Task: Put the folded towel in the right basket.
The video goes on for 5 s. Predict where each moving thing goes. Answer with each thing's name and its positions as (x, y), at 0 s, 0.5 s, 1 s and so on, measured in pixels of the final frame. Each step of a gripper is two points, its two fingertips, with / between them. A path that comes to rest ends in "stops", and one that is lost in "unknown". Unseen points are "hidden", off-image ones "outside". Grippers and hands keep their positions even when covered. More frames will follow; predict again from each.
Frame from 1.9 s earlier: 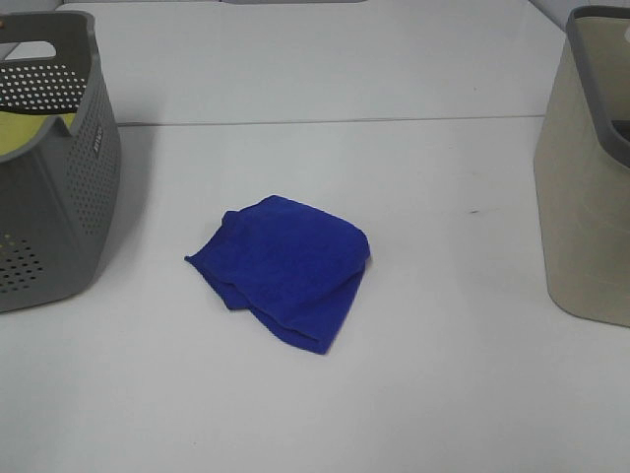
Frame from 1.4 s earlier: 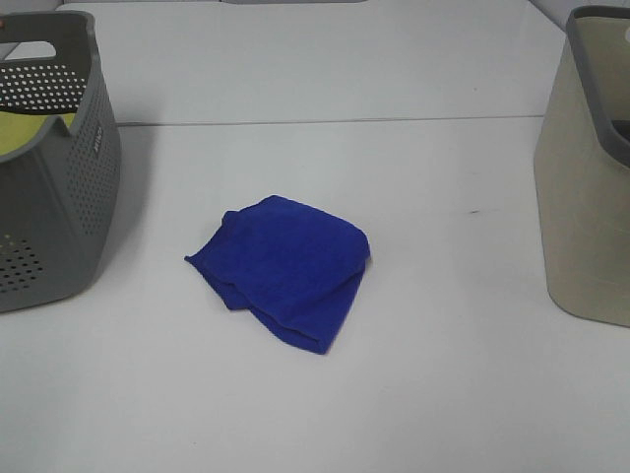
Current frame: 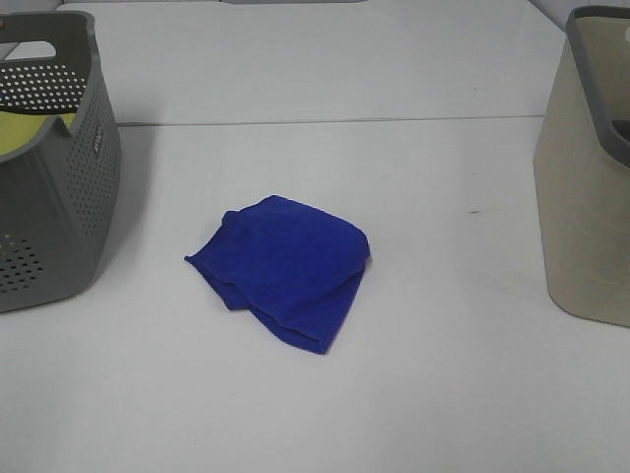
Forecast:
blue folded towel: (285, 268) (285, 268) (285, 268) (285, 268) (285, 268) (285, 268) (285, 268) (285, 268) (285, 268) (283, 268) (268, 270)
black robot gripper: outside outside outside outside outside outside (296, 150)/(366, 156) (312, 204)/(382, 211) (319, 258)/(389, 270) (290, 255)/(357, 284) (270, 253)/(336, 286)

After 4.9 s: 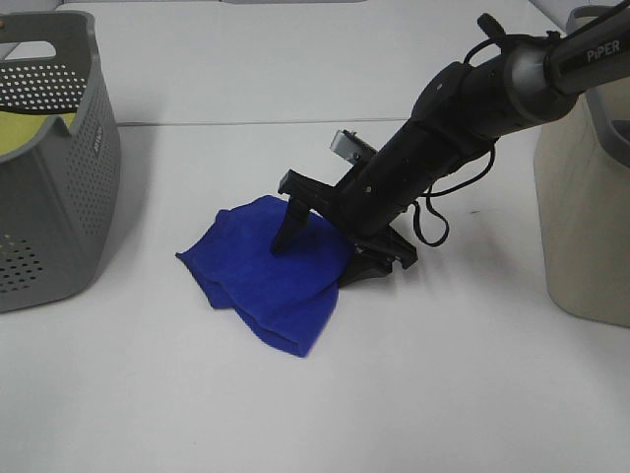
blue folded towel: (272, 270) (248, 273) (226, 273) (276, 199) (337, 113) (445, 33) hidden (620, 95) (620, 97) (620, 102) hidden
black robot gripper: (274, 252)/(340, 285) (249, 260)/(311, 293) (263, 285)/(285, 295) outside outside outside outside outside outside outside outside

